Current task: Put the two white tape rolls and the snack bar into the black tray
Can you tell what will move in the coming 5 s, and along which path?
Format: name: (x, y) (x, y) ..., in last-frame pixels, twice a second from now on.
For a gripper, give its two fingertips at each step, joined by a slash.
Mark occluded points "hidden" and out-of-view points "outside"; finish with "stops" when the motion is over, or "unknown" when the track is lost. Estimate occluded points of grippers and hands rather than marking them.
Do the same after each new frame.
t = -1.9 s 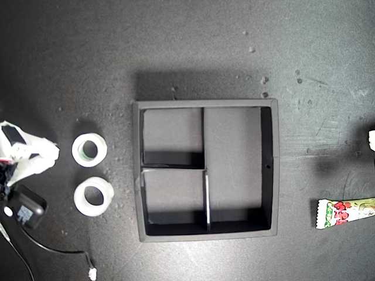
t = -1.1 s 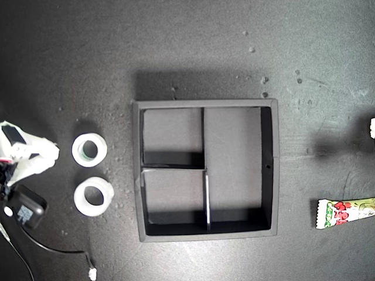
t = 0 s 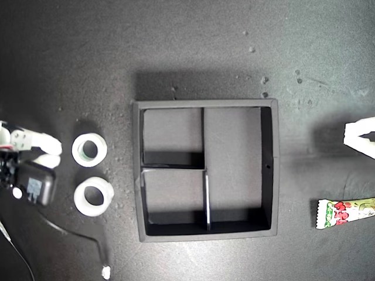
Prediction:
white tape roll with green core: (90, 150) (90, 150) (90, 150) (90, 150) (91, 151) (92, 152) (93, 153) (89, 152) (87, 150) (118, 167) (166, 203)
left gripper: (60, 149)/(59, 160) (98, 136)/(88, 172) (110, 157)/(86, 187) (96, 149)/(78, 178) (91, 148)/(76, 174) (92, 151)/(78, 174) (96, 156)/(80, 180) (94, 154)/(79, 177) (90, 153)/(82, 169) (121, 171)/(110, 185) (169, 204)/(160, 214)
right gripper: (346, 129)/(345, 139) (348, 118)/(345, 129) (343, 131)/(342, 144) (343, 143)/(342, 157) (343, 150)/(342, 163) (343, 152)/(342, 165) (343, 155)/(343, 167) (343, 157)/(343, 169) (344, 162)/(343, 175) (345, 148)/(343, 162) outside

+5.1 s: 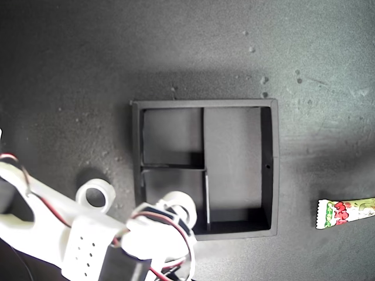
white tape roll with green core: (176, 211) (175, 196) (183, 193) stops
translucent white tape roll: (96, 198) (96, 198) (96, 198) (96, 198) (96, 198) (95, 195) (94, 189) (114, 158) (154, 151) (176, 147) (180, 146)
green wrapped snack bar: (371, 207) (371, 207) (371, 207) (371, 207) (370, 204) (364, 189) (356, 173) (323, 138) (268, 152) (244, 158) (244, 159)
left gripper: (179, 212)/(171, 221) (180, 194)/(173, 210) (179, 187)/(165, 210) (133, 182)/(118, 212) (97, 200)/(84, 225) (98, 200)/(87, 218) (95, 193)/(84, 208) (115, 162)/(105, 180) (158, 152)/(154, 171) (179, 144)/(176, 164) (130, 135)/(122, 150)
right gripper: outside (362, 211)/(358, 222) (365, 204)/(363, 239) (355, 196)/(360, 220) (358, 194)/(357, 215) (351, 182)/(351, 200) (345, 175)/(356, 189) (305, 150)/(315, 158) (254, 170)/(262, 174) (241, 182)/(246, 184) (274, 175)/(279, 177)

